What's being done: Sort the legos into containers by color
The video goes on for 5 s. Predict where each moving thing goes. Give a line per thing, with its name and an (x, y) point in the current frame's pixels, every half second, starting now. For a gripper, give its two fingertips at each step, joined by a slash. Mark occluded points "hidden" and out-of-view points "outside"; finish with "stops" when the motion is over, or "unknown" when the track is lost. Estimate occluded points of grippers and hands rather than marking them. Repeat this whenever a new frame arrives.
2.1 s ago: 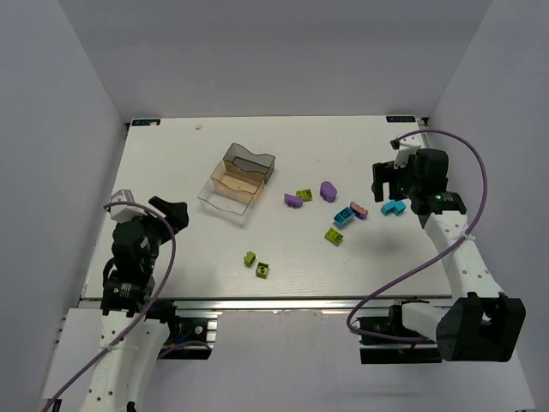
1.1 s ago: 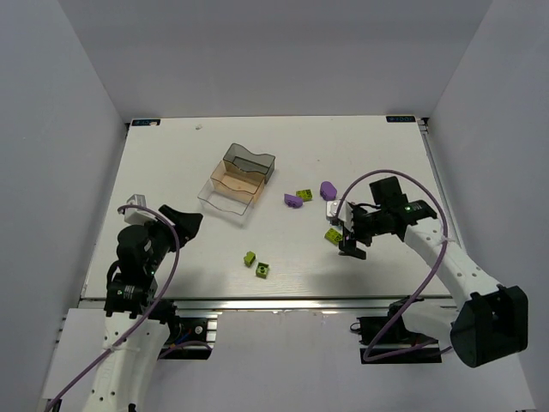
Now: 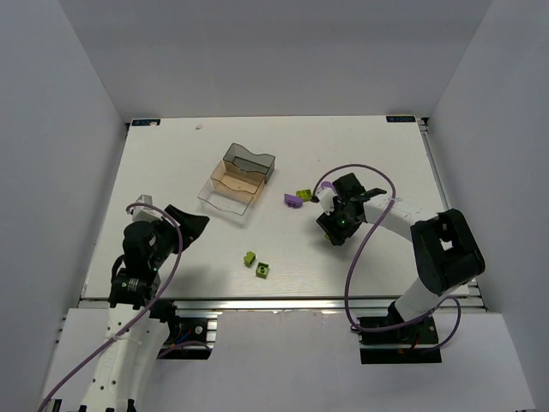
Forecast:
lime green rectangular brick: (332, 236) (322, 232) (286, 175) (263, 154) (257, 150) (258, 159) (259, 168) stops
robot's left gripper: (193, 229)/(207, 218) (199, 232)/(211, 221) (201, 233)/(213, 222) (200, 237)/(212, 225) (200, 239)/(212, 227) (202, 239)/(213, 226) (213, 241)/(219, 235) (235, 255)/(254, 243) (237, 258)/(259, 244) (239, 260)/(259, 249) (242, 261)/(257, 253)
robot's right gripper: (333, 243)/(343, 232) (324, 241)/(329, 234) (286, 178)/(290, 169) (259, 155)/(265, 148) (258, 156)/(264, 150) (258, 163)/(267, 154) (258, 177)/(269, 158) (287, 196)/(290, 185) (302, 216)/(307, 203) (306, 213)/(311, 200) (309, 211)/(314, 197)

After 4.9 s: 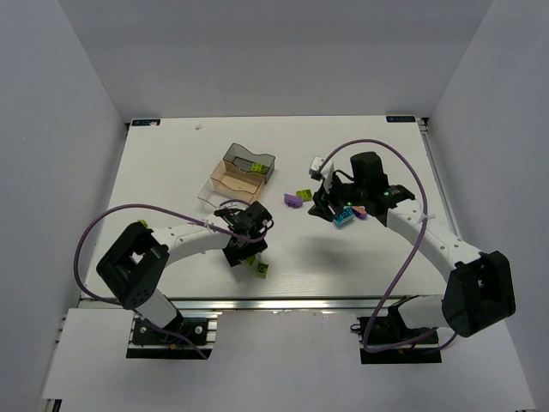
small narrow lime green brick: (250, 258) (250, 258) hidden hidden (243, 149) (246, 150) (241, 161) (236, 162) stops
robot's left gripper: (240, 261)/(259, 251) (245, 260)/(256, 255) (257, 239)/(268, 234) (239, 177)/(250, 172) (235, 150)/(245, 145) (241, 149)/(250, 145) (238, 151)/(254, 144) (230, 148)/(250, 139) (207, 199)/(228, 188) (205, 228)/(223, 214) (206, 235)/(222, 220)
robot's right gripper: (308, 211)/(314, 197) (310, 210)/(315, 196) (312, 205)/(314, 200) (315, 200)/(315, 200) (316, 199)/(316, 198) (316, 200)/(316, 199) (315, 202)/(318, 197) (310, 205)/(319, 189) (310, 198)/(323, 180) (302, 195)/(312, 178) (299, 189)/(312, 178)

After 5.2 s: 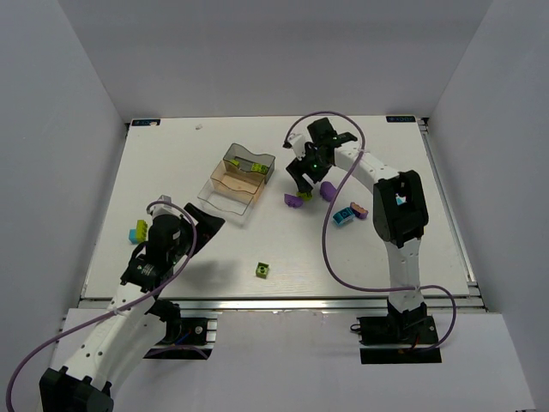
flat lime green brick: (304, 196) hidden hidden (302, 192) (284, 157) (261, 148) (258, 159) stops
robot's left gripper: (206, 235)/(222, 220) (206, 237)/(222, 221) (207, 238)/(223, 222) (208, 240)/(224, 224) (209, 241)/(224, 225) (209, 241)/(225, 225) (219, 246)/(235, 232) (245, 260)/(263, 254) (254, 264)/(276, 264) (257, 264)/(269, 264) (267, 248)/(277, 249)
robot's right gripper: (301, 191)/(313, 176) (313, 207)/(312, 188) (307, 204)/(305, 190) (307, 199)/(306, 191) (286, 164)/(289, 156) (259, 154)/(264, 146) (255, 167)/(266, 152) (272, 159)/(274, 154) (299, 196)/(303, 183) (306, 191)/(312, 179) (315, 182)/(315, 182)

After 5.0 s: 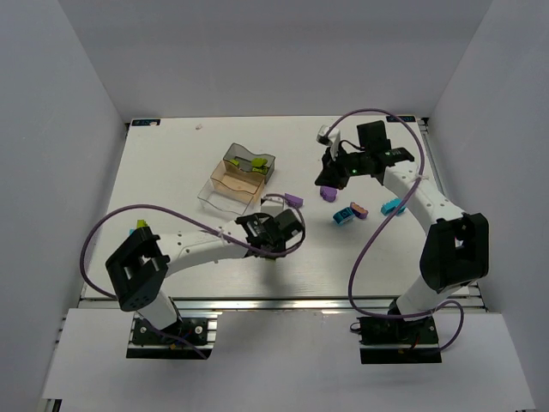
square lime green brick: hidden hidden (250, 151) (248, 152) (237, 159) stops
robot's left gripper: (267, 248)/(277, 248) (253, 160)/(263, 158) (243, 144)/(253, 142) (242, 146)/(253, 143) (239, 152)/(244, 151) (166, 199)/(184, 183) (129, 226)/(149, 216) (133, 216)/(149, 213) (133, 222)/(148, 221) (136, 225)/(148, 224) (141, 229)/(148, 228)
robot's right gripper: (315, 182)/(315, 182) (319, 191)/(319, 191) (318, 194)/(318, 194) (318, 196)/(319, 194) (318, 197)/(319, 194) (315, 200)/(317, 195) (310, 203)/(312, 196) stops

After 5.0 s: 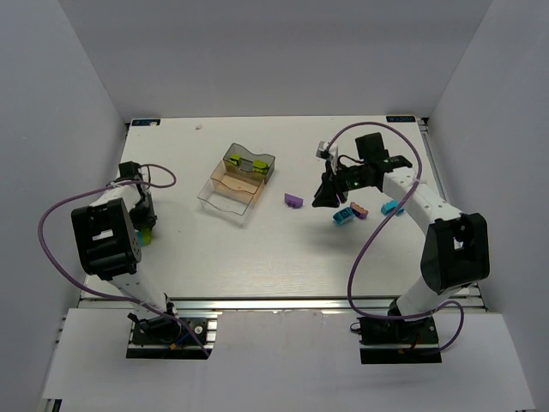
long lime green brick: (146, 233) (179, 208) (213, 184) (241, 166) (252, 157) (259, 158) (259, 160) (260, 159) (262, 158) stops
small square teal brick: (141, 238) (174, 214) (211, 192) (240, 175) (254, 167) (263, 168) (263, 169) (264, 168) (266, 168) (266, 168) (267, 175)
robot's left gripper: (141, 229)/(148, 228) (158, 205)/(165, 202) (218, 173)/(221, 170) (232, 161)/(234, 155) (246, 154)/(246, 147) (254, 155)/(253, 148) (254, 159)/(252, 152) (255, 157)/(253, 151) (256, 156)/(254, 150) (256, 156)/(254, 149) (261, 160)/(259, 153)
robot's right gripper: (312, 204)/(314, 197) (311, 205)/(313, 199) (287, 212)/(286, 209) (262, 199)/(271, 181) (262, 193)/(280, 172) (257, 178)/(276, 160) (257, 171)/(270, 158) (255, 172)/(269, 158) (255, 173)/(267, 162) (258, 172)/(265, 164) (264, 177)/(271, 169)

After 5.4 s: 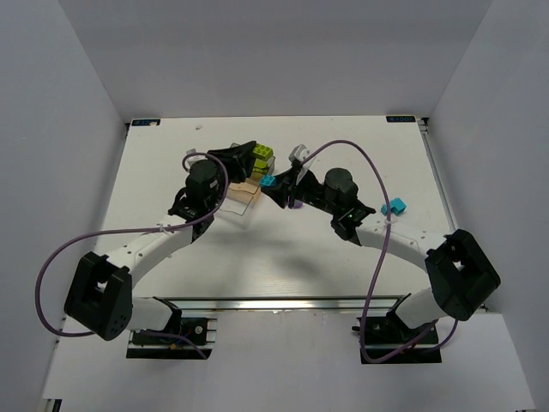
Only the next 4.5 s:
long lime green brick: (261, 151) (247, 145) (251, 156) (247, 160) stops
small square teal brick: (268, 181) (287, 192) (301, 189) (301, 193) (283, 178) (257, 180) hidden (244, 185) stops
robot's left gripper: (256, 149)/(254, 142) (240, 142)/(241, 135) (246, 153)/(249, 148) (242, 162)/(252, 145) (215, 148)/(223, 139) (192, 212)/(209, 200) (187, 221)/(203, 208) (190, 220)/(203, 211) (201, 213)/(203, 212) (200, 217)/(215, 209)
robot's right gripper: (261, 187)/(268, 179) (281, 197)/(286, 188) (297, 195)/(302, 185) (297, 198)/(302, 188) (278, 179)/(282, 170) (255, 186)/(260, 179) (252, 187)/(256, 180) (257, 189)/(269, 169) (324, 179)/(332, 169) (387, 208)/(390, 184)

